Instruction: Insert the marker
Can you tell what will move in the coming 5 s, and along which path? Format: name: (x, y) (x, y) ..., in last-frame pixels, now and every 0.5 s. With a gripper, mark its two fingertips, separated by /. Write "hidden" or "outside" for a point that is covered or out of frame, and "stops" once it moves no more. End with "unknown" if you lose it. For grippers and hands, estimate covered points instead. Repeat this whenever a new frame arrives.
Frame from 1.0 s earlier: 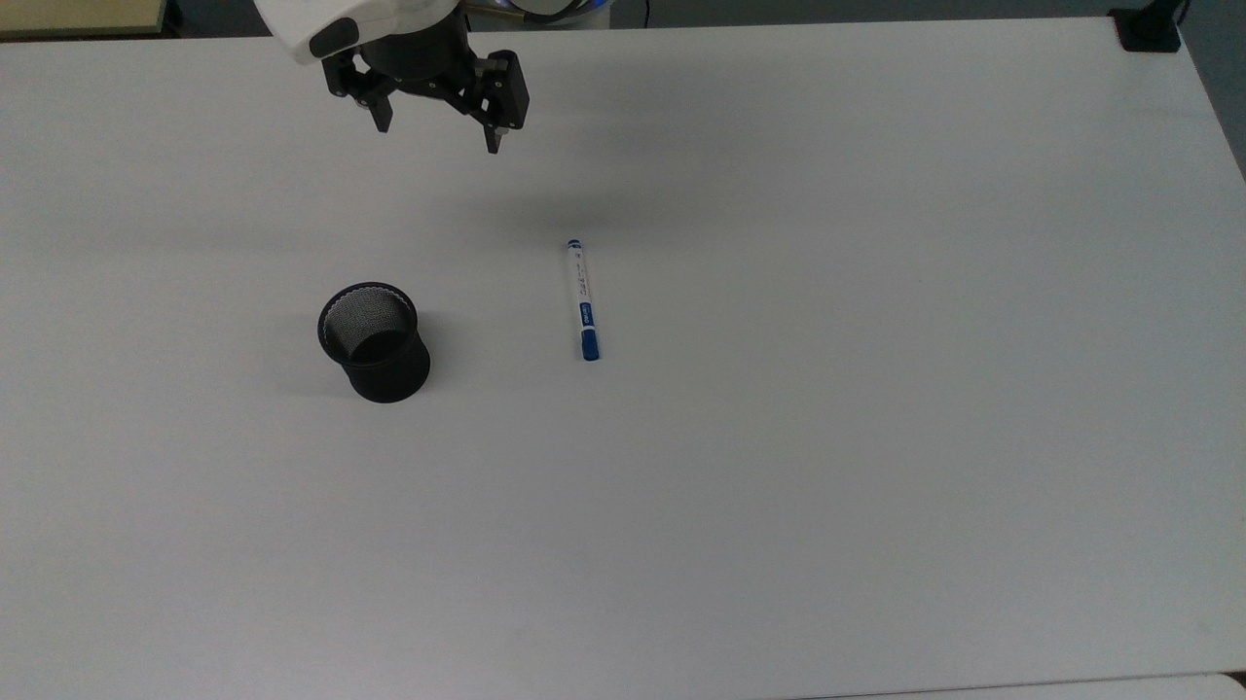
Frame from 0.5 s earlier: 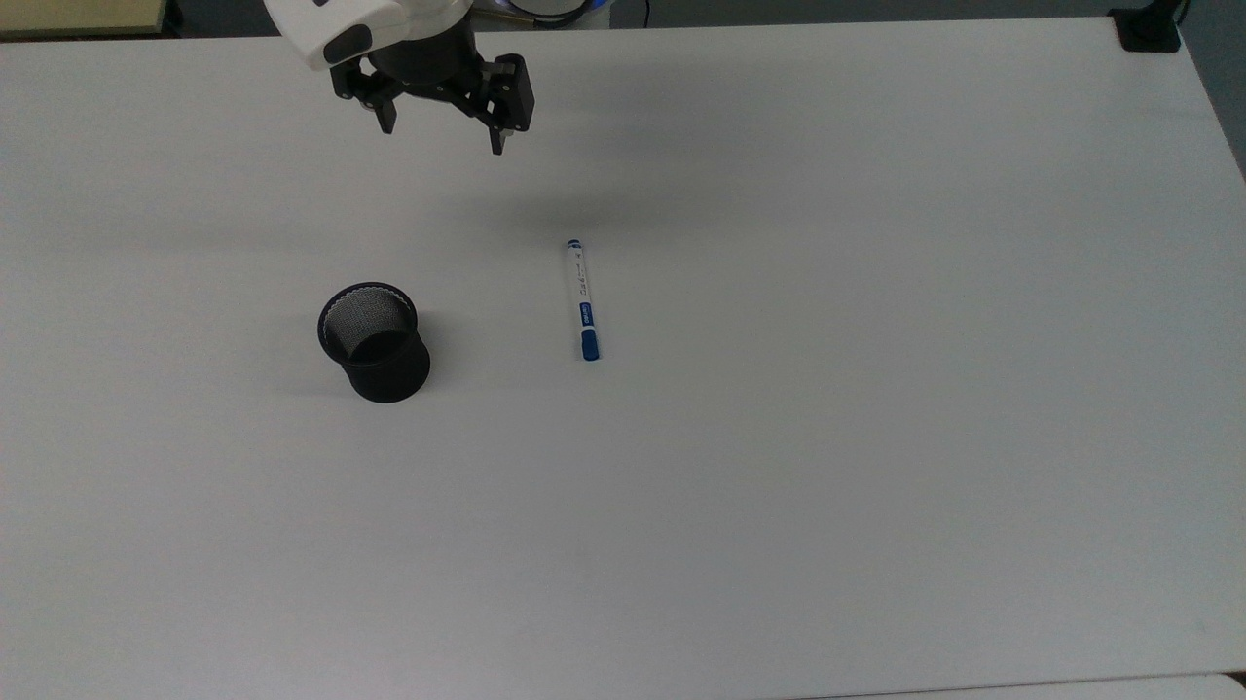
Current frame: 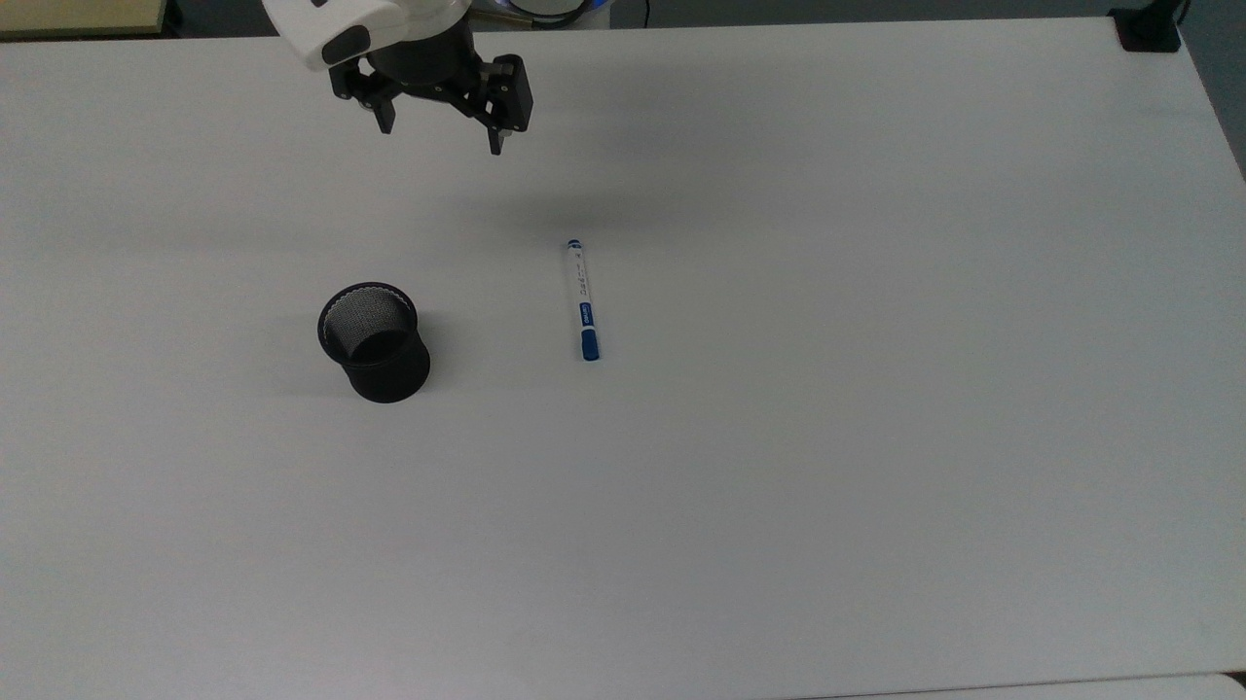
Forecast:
blue and white marker: (584, 299) (584, 299) (584, 299) (584, 299) (584, 299) (584, 299) (588, 299) (586, 297) (545, 287) (420, 277) (311, 317)
gripper: (395, 127)/(493, 145) (397, 131)/(495, 149) (408, 144)/(505, 160) (478, 245)/(568, 252) (540, 321)/(617, 324) (573, 332)/(641, 333) (578, 347)/(637, 348) (596, 352)/(611, 352) (560, 350)/(576, 351) (410, 300)/(429, 303) (264, 344)/(284, 349)

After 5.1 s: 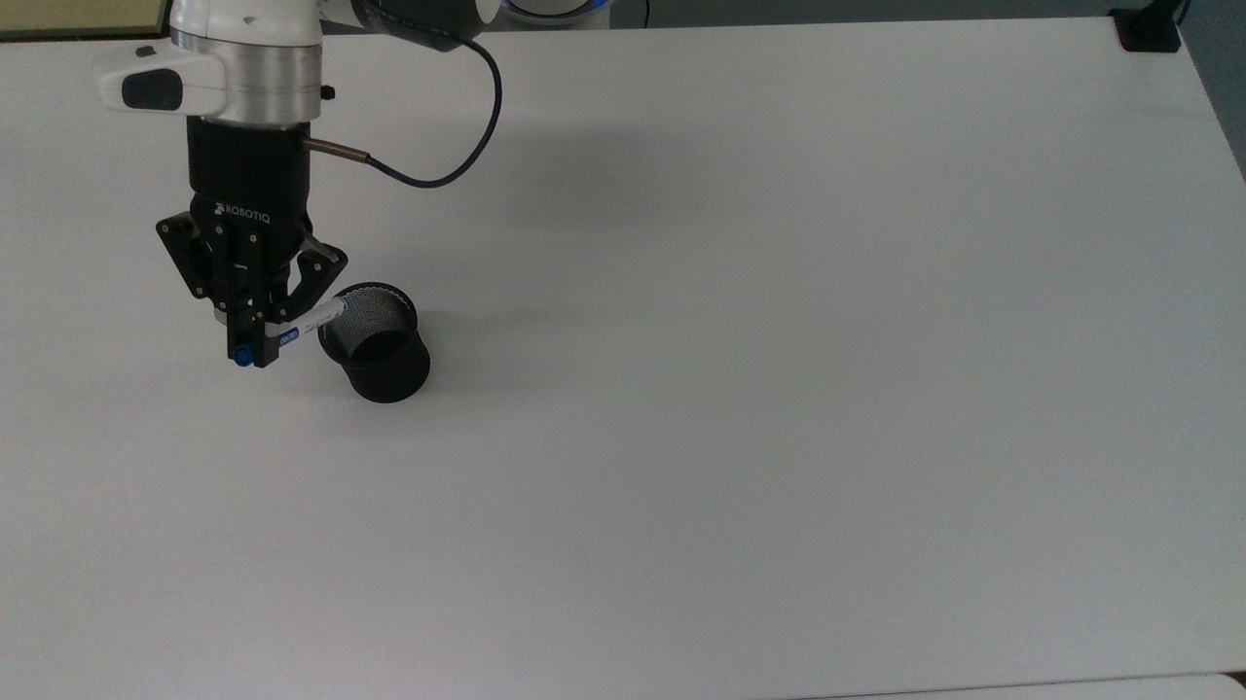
blue and white marker: (290, 332) (349, 343) (367, 346) stops
gripper: (247, 352)/(266, 357) (309, 366)/(327, 370) (320, 360)/(366, 370) (326, 315)/(398, 331) (323, 293)/(414, 311) (328, 290)/(417, 309) (345, 281)/(433, 298) (345, 281)/(433, 298) (373, 242)/(461, 257) (383, 199)/(480, 211) (383, 135)/(484, 142)

